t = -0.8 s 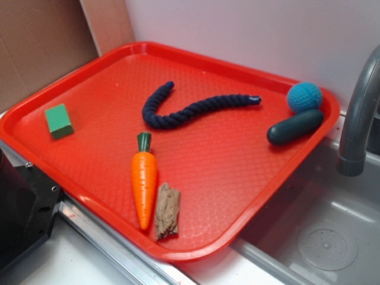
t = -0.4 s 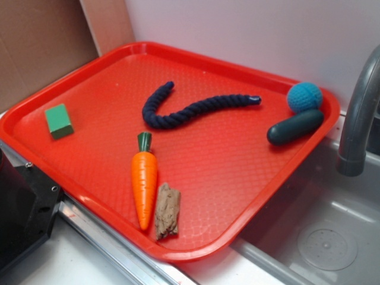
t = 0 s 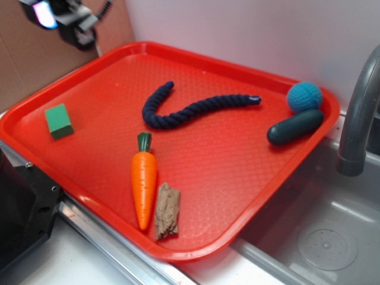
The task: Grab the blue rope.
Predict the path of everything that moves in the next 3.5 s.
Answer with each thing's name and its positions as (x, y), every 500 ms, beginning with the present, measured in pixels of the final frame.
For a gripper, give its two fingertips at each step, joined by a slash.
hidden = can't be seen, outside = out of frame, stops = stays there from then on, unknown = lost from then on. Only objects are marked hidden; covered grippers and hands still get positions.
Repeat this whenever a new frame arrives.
dark blue rope: (191, 110) (191, 110) (191, 110) (191, 111) (191, 115) (159, 108) (80, 52) (55, 21)
black robot gripper: (45, 26)/(85, 48) (125, 70)/(154, 96) (178, 97)/(197, 127) (201, 100)/(222, 133) (216, 107)/(231, 129) (177, 92)/(189, 110) (95, 5)/(110, 14) outside

